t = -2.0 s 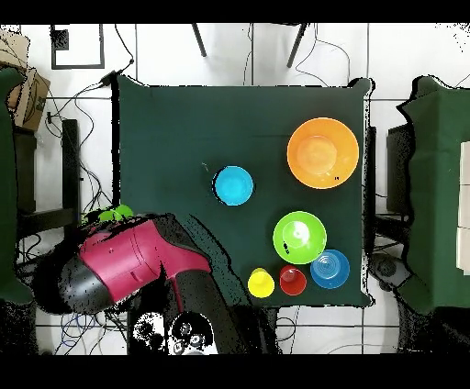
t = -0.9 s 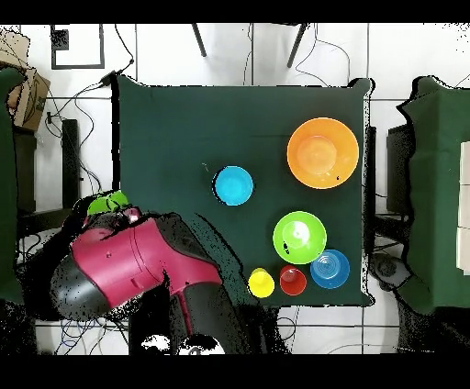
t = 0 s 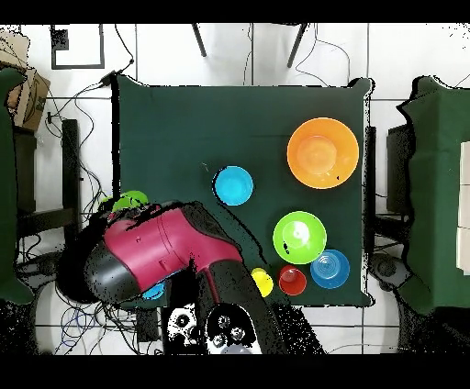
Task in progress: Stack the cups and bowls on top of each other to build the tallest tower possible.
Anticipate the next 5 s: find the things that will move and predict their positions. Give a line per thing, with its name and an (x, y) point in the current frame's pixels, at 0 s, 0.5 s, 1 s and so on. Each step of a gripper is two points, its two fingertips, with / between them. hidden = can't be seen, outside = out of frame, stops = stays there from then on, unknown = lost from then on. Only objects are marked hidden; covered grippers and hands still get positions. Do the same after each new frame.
small green cup: (130, 210) (135, 213) (138, 210) (145, 199) (156, 185) (162, 180) (170, 176) (183, 169) (193, 160) (201, 161) (205, 161)
gripper: (149, 205)/(149, 205) (154, 208)/(154, 208) (157, 202)/(157, 202) (167, 186)/(167, 186) (180, 176)/(180, 176) (186, 175)/(186, 175) (194, 171)/(194, 171) (209, 164)/(209, 164) (220, 155)/(220, 155) (226, 157)/(226, 157) (227, 156)/(227, 156)

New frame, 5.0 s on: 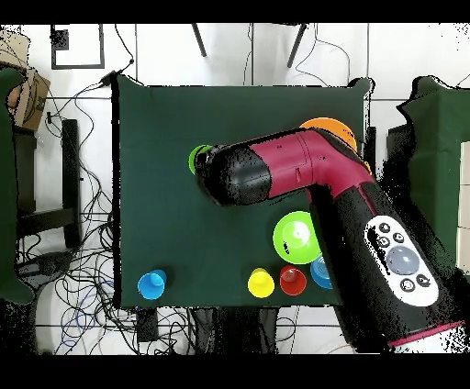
small green cup: (205, 161) (207, 154) (214, 150) (221, 152) (228, 152) (231, 156) (236, 168) (239, 182) (238, 190) (235, 191) (231, 194)
gripper: (227, 157)/(227, 157) (229, 151)/(229, 151) (235, 146)/(235, 146) (242, 148)/(242, 148) (247, 148)/(247, 148) (251, 152)/(251, 152) (254, 164)/(254, 164) (256, 177)/(256, 177) (253, 186)/(253, 186) (251, 186)/(251, 186) (245, 189)/(245, 189)

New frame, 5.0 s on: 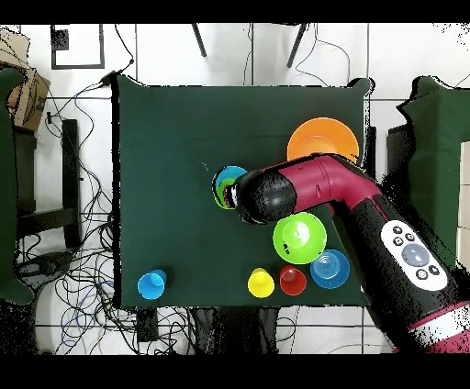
small green cup: (231, 194) (226, 194) (228, 189) (229, 186) (232, 186) (236, 185) (235, 184) (232, 186) (231, 188) (231, 189) (228, 191)
large light blue cup: (234, 185) (231, 186) (232, 185) (232, 185) (232, 185) (232, 185) (232, 185) (232, 185) (232, 185) (231, 186) (227, 192)
gripper: (245, 189)/(245, 189) (241, 189)/(241, 189) (242, 184)/(242, 184) (242, 182)/(242, 182) (246, 182)/(246, 182) (252, 180)/(252, 180) (250, 178)/(250, 178) (247, 180)/(247, 180) (246, 181)/(246, 181) (244, 184)/(244, 184) (241, 186)/(241, 186)

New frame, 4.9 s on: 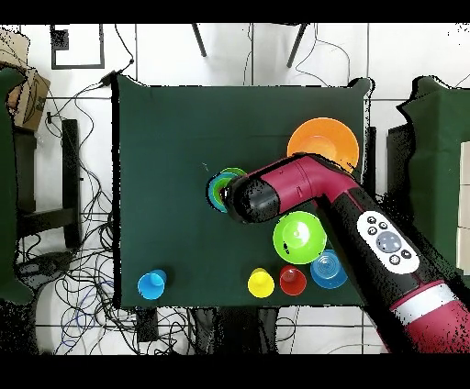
small green cup: (228, 191) (227, 191) (228, 187) (229, 187) (234, 189) (239, 196) (239, 199) (236, 201) (229, 202) (226, 203) (226, 199)
large light blue cup: (227, 192) (226, 192) (227, 189) (228, 188) (233, 188) (240, 193) (241, 198) (236, 199) (228, 198) (224, 197) (224, 197)
gripper: (241, 187)/(241, 187) (241, 186)/(241, 186) (241, 183)/(241, 183) (241, 183)/(241, 183) (247, 184)/(247, 184) (253, 190)/(253, 190) (253, 194)/(253, 194) (249, 196)/(249, 196) (241, 197)/(241, 197) stops

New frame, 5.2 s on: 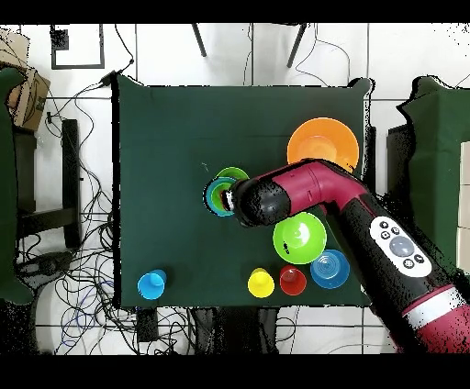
small green cup: (225, 197) (226, 190) (231, 181) (231, 181) (231, 181) (232, 182) (234, 183) (231, 187) (231, 192) stops
large light blue cup: (223, 196) (230, 184) stops
gripper: (238, 191)/(238, 191) (240, 184)/(240, 184) (247, 175)/(247, 175) (246, 175)/(246, 175) (246, 176)/(246, 176) (247, 176)/(247, 176) (249, 178)/(249, 178) (245, 182)/(245, 182) (245, 187)/(245, 187) stops

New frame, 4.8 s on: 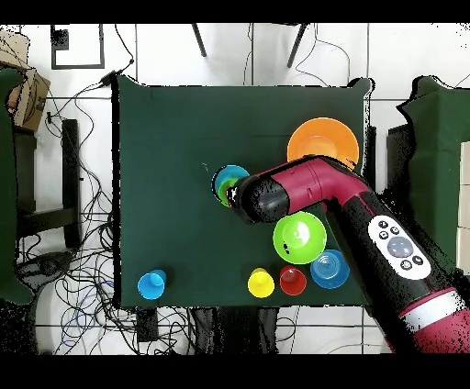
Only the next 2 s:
small green cup: (233, 192) (233, 192) (234, 185) stops

